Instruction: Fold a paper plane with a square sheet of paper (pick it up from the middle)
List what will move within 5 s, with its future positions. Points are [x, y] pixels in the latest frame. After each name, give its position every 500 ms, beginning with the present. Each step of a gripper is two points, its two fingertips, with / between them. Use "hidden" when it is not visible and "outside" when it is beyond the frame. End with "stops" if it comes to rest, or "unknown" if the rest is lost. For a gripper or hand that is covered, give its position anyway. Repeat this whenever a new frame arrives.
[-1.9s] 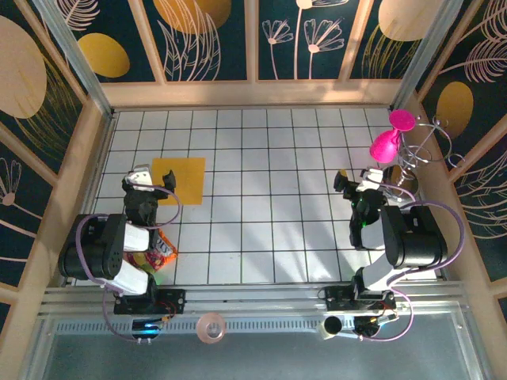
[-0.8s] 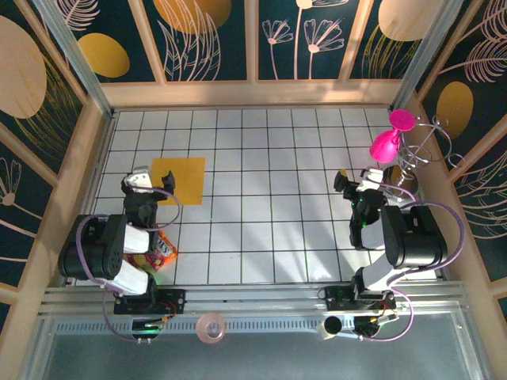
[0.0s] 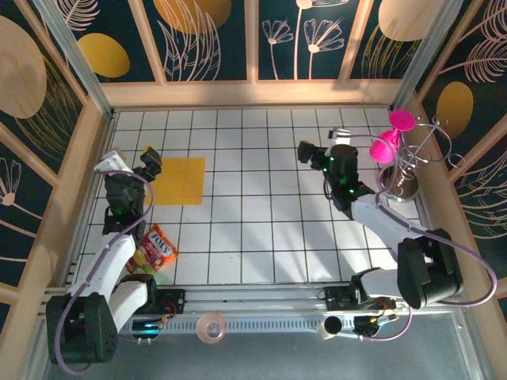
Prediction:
orange square paper sheet: [177, 180] [177, 180] [202, 190] [227, 200] [242, 206] [242, 207] [253, 204] [260, 202] [260, 202] [258, 201] [256, 200]
robot's left gripper: [121, 161]/[146, 148] [158, 173]/[178, 160] [170, 182]/[185, 169] [209, 193]/[222, 182] [242, 204]/[256, 194] [207, 187]/[228, 175] [202, 189]/[225, 180] [227, 195]/[246, 189] [243, 198]/[261, 193] stops
robot's right gripper: [306, 142]/[332, 146] [278, 152]/[300, 159] [272, 154]/[293, 162] [273, 156]/[292, 165] [274, 173]/[285, 180] [240, 206]/[248, 208] [253, 214]/[260, 214] [277, 189]/[288, 193] [277, 194]/[283, 197] [274, 195]/[279, 198] [268, 195]/[272, 198]

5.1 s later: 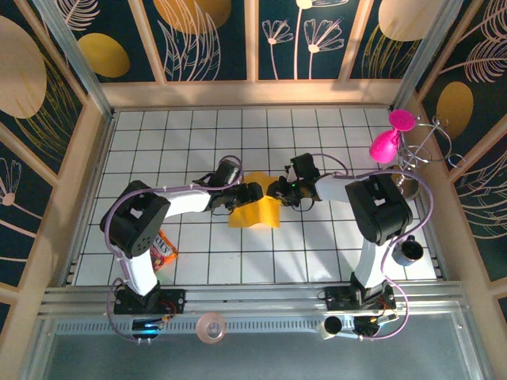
orange square paper sheet: [255, 199] [253, 199] [250, 200] [267, 187] [266, 196] [260, 204] [258, 204] [257, 204] [256, 202] stops
robot's left gripper: [243, 201]/[259, 195] [243, 201]/[259, 195] [242, 202]/[251, 199] [261, 175]/[266, 173] [259, 198]/[264, 196] [248, 205]/[254, 203] [244, 204]/[254, 201] [237, 206]/[251, 201] [235, 205]/[250, 201] stops
robot's right gripper: [267, 195]/[271, 198] [262, 194]/[265, 197] [267, 190]/[271, 194] [288, 163]/[295, 171] [284, 181]/[291, 189] [268, 198]/[270, 199] [267, 205]/[268, 205] [265, 198]/[268, 200] [269, 195]/[278, 201] [261, 197]/[269, 203] [261, 198]/[263, 199]

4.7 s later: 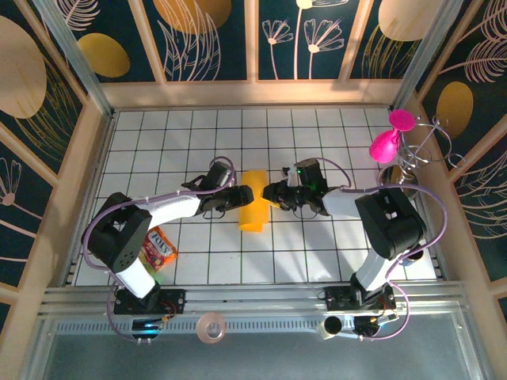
robot's left gripper: [235, 202]/[250, 197] [234, 202]/[249, 198] [227, 200]/[242, 195] [230, 202]/[244, 199] [233, 202]/[246, 199] [236, 216]/[247, 212] [232, 208]/[243, 204] stops
robot's right gripper: [260, 196]/[266, 200] [262, 199]/[262, 199] [259, 205]/[259, 205] [257, 199]/[257, 199] [257, 202]/[257, 202] [256, 207]/[256, 208] [256, 207]/[256, 207] [255, 206]/[258, 207] [267, 190]/[272, 192] stops

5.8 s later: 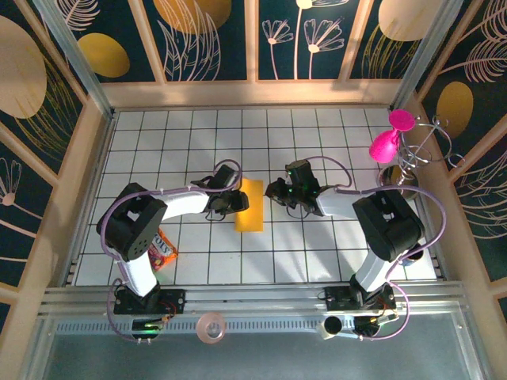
robot's left gripper: [233, 209]/[243, 207] [233, 209]/[243, 207] [232, 209]/[243, 207] [232, 209]/[243, 207] [232, 209]/[243, 207] [228, 205]/[242, 202] [239, 190]/[242, 189] [248, 206]/[248, 206] stops
robot's right gripper: [266, 192]/[268, 193] [265, 194]/[266, 195] [257, 197]/[258, 197] [254, 199]/[255, 199] [255, 202]/[255, 202] stops

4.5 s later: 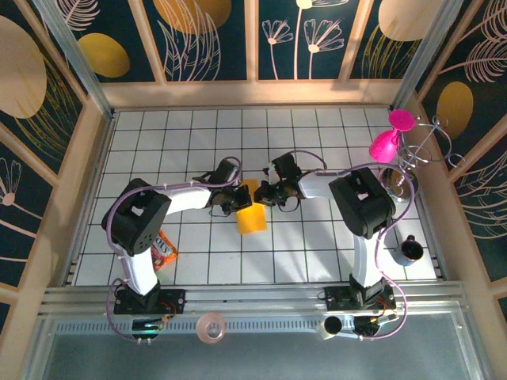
robot's left gripper: [249, 204]/[249, 204] [247, 206]/[247, 206] [233, 209]/[234, 209] [243, 196]/[243, 196] [242, 203]/[242, 203] [229, 201]/[229, 201] [246, 196]/[246, 196] [234, 196]/[234, 196] [237, 179]/[237, 179] [243, 192]/[243, 192] [224, 188]/[224, 188]

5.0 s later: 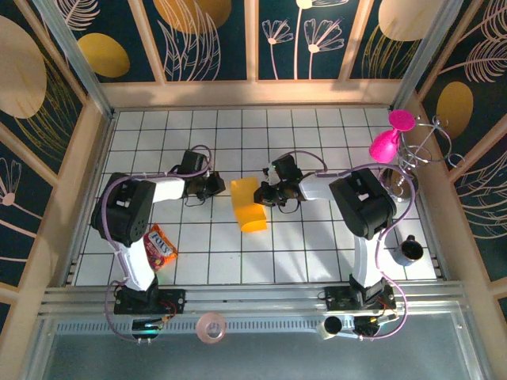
robot's left gripper: [223, 188]/[224, 188] [241, 182]/[241, 182] [232, 182]/[232, 182] [223, 170]/[223, 169] [243, 209]/[243, 208] [243, 211]/[244, 211] [227, 215]/[227, 215] [245, 212]/[246, 212] [236, 223]/[236, 223] [241, 211]/[241, 211] [240, 218]/[240, 218]

